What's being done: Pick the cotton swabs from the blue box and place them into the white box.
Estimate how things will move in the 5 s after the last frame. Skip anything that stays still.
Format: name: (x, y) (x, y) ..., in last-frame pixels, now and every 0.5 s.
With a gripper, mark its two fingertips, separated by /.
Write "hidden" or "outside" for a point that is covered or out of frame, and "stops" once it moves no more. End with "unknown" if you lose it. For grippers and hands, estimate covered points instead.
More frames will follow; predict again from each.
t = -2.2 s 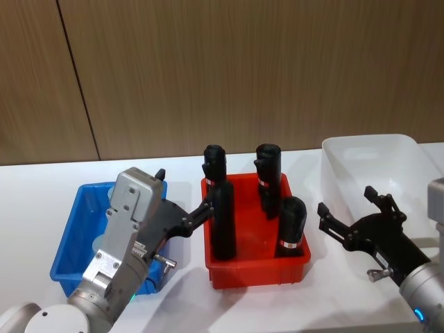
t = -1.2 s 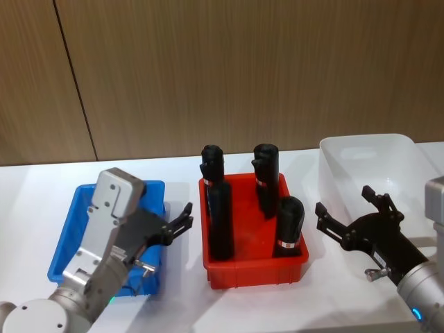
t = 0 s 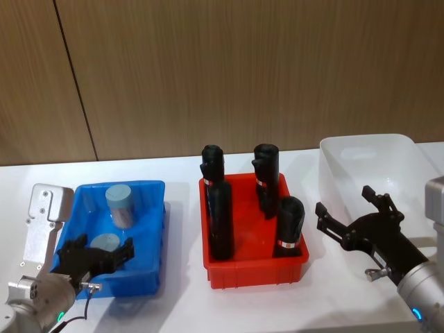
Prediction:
cotton swab jar with blue lid: (109, 254) (109, 254) (110, 253) (111, 252) (112, 250) (123, 236) (139, 214) (169, 209) (195, 213) (211, 225) (216, 231)
robot's left gripper: (86, 243)/(128, 247) (81, 246)/(123, 249) (81, 252)/(122, 254) (90, 253)/(126, 256) (98, 250)/(124, 253) (103, 233)/(130, 238) (124, 206)/(150, 216) (153, 194)/(177, 210) (182, 198)/(202, 219) (203, 208)/(218, 232) (207, 213)/(221, 238)

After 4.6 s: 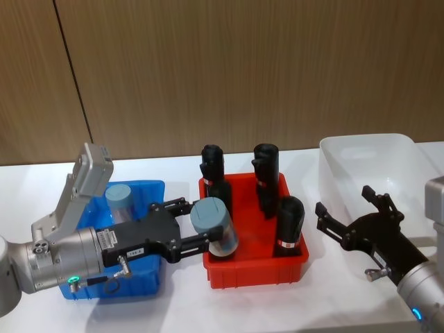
robot's left gripper: (204, 209)/(219, 233) (207, 214)/(221, 238) (208, 215)/(221, 240) (208, 215)/(221, 240) (208, 215)/(221, 240) (208, 215)/(221, 240) (208, 215)/(221, 240) (208, 215)/(221, 240) (208, 215)/(221, 240) (208, 215)/(221, 240) (205, 211)/(223, 246)
robot's right gripper: (319, 205)/(364, 189) (319, 205)/(363, 189) (310, 211)/(351, 191) (292, 227)/(327, 199) (269, 253)/(296, 217) (246, 267)/(271, 228) (226, 269)/(249, 229) (209, 264)/(232, 225) (200, 261)/(225, 223) (200, 252)/(217, 227) (200, 250)/(217, 225)

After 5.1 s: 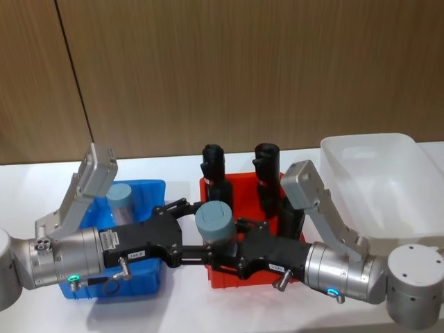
cotton swab jar with blue lid: (217, 230) (244, 222) (296, 208) (350, 188) (384, 170) (401, 171) (400, 225) stops
robot's left gripper: (204, 210)/(223, 247) (204, 210)/(223, 247) (204, 210)/(223, 247) (204, 210)/(223, 247) (204, 210)/(223, 247) (204, 210)/(223, 247) (204, 210)/(223, 247) (203, 207)/(226, 243) (199, 200)/(228, 233) (193, 194)/(226, 224) (183, 187)/(221, 214)
robot's right gripper: (201, 249)/(217, 225) (224, 241)/(242, 217) (277, 225)/(296, 205) (329, 204)/(350, 188) (364, 179)/(389, 168) (379, 174)/(405, 166) (375, 177)/(412, 166) (363, 183)/(401, 171) (342, 194)/(381, 180) (326, 202)/(368, 186) (319, 205)/(364, 189)

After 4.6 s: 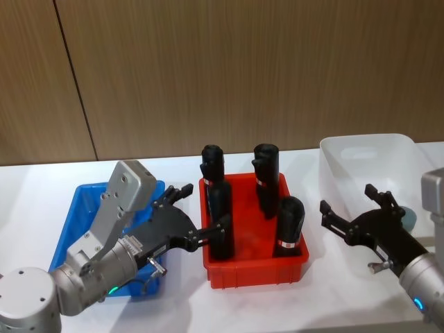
black folded umbrella: (289, 231) (289, 231) (289, 231) (289, 231) (289, 231) (289, 231) (289, 231) (289, 231) (289, 230) (289, 224) (305, 181)
robot's left gripper: (190, 191)/(225, 221) (179, 185)/(219, 211) (166, 179)/(210, 201) (160, 177)/(205, 198) stops
robot's right gripper: (323, 203)/(366, 187) (319, 205)/(364, 189) (319, 205)/(364, 189) (319, 205)/(364, 189) (314, 209)/(357, 192) (296, 221)/(335, 200) (274, 226)/(309, 203) (267, 222)/(300, 201) (273, 215)/(294, 202) (279, 205)/(292, 197) (293, 154)/(306, 148)

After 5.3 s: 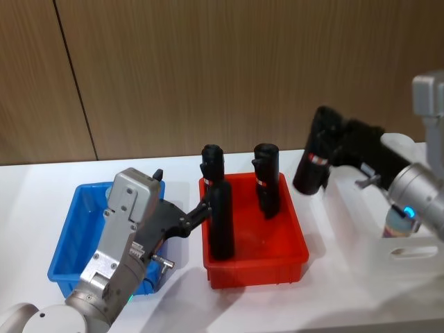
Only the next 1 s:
black folded umbrella: (318, 151) (359, 133) (375, 147)
robot's right gripper: (318, 121)/(332, 115) (358, 102)/(373, 96) (371, 120)/(385, 115)

